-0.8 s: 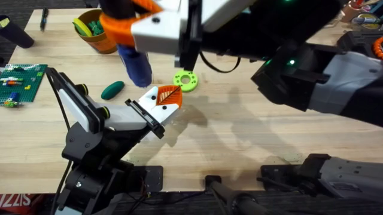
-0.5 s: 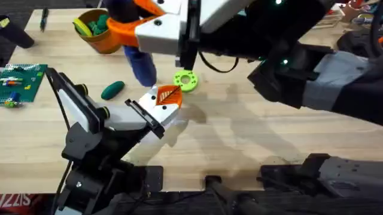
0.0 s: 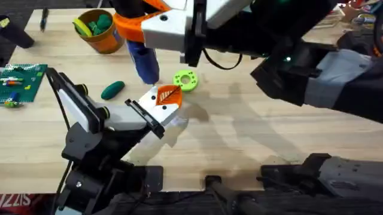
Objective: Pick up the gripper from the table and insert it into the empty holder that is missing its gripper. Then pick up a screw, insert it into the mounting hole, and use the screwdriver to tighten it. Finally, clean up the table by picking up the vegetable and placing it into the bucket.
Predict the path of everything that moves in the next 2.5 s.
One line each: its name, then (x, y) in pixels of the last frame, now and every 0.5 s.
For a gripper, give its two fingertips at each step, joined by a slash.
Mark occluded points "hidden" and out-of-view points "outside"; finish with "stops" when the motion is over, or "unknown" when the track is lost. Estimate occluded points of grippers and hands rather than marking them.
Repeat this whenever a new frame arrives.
blue and black screwdriver: (136, 33) (134, 37) (132, 41) (131, 43) stops
right gripper: (114, 16)/(131, 0) (112, 22)/(128, 1) (110, 29)/(125, 3) (108, 33)/(123, 4) (109, 34)/(123, 6) (109, 36)/(123, 7)

